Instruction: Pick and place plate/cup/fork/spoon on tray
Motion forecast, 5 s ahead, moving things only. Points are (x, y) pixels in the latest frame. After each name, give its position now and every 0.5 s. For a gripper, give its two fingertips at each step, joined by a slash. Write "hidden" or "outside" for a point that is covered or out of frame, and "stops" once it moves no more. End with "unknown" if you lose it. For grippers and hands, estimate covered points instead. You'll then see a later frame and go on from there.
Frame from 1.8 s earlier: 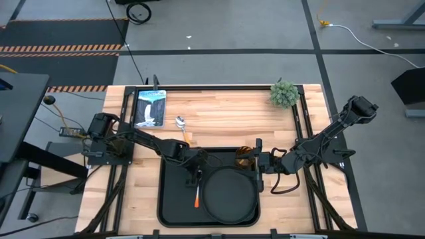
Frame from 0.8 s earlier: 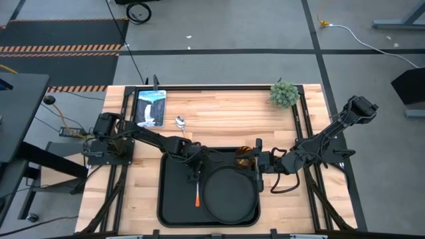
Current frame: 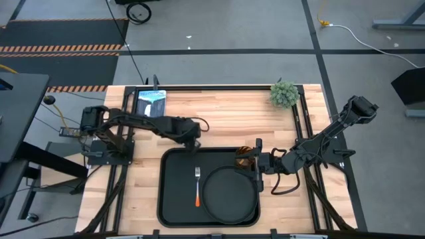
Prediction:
spoon with yellow-orange handle: hidden (183, 131) (184, 131) (185, 131) (184, 131) (184, 131) (184, 132) (183, 132) (182, 141) (182, 164) (183, 182)
robot's left gripper: (187, 138)/(192, 142) (180, 132)/(187, 135) (181, 131)/(186, 134) (182, 132)/(188, 135) (183, 132)/(189, 135) (183, 133)/(189, 136) (182, 135)/(186, 137) (182, 134)/(183, 135) (185, 137)/(186, 138) (182, 171)/(184, 172) (182, 187)/(184, 187)

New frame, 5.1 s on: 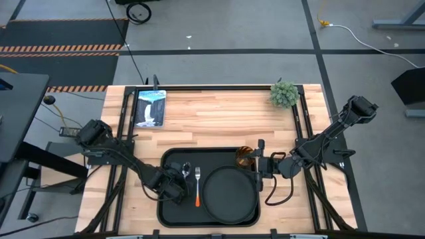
robot's left gripper: (183, 185)/(184, 186) (183, 183)/(186, 184) (180, 186)/(185, 189) (184, 180)/(186, 184) (180, 177)/(181, 182) (181, 174)/(182, 179) (184, 180)/(184, 185) (176, 170)/(177, 175) (179, 156)/(180, 161) (184, 158)/(185, 162) (186, 165)/(187, 170)

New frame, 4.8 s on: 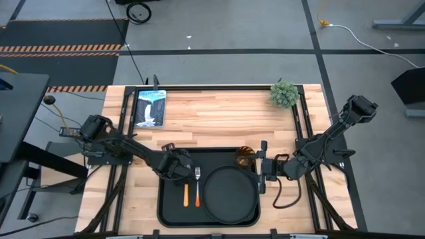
robot's left gripper: (180, 161)/(182, 165) (187, 163)/(187, 168) (188, 171)/(188, 174) (189, 161)/(189, 161) (184, 127)/(184, 127) (182, 125)/(182, 126) (171, 131)/(171, 131) (170, 130)/(170, 130) (171, 129)/(171, 129) (166, 144)/(166, 144) (164, 149)/(164, 149)
robot's right gripper: (239, 170)/(240, 159) (242, 162)/(243, 153) (255, 156)/(255, 148) (259, 146)/(260, 141) (262, 130)/(262, 130) (261, 133)/(261, 133) stops

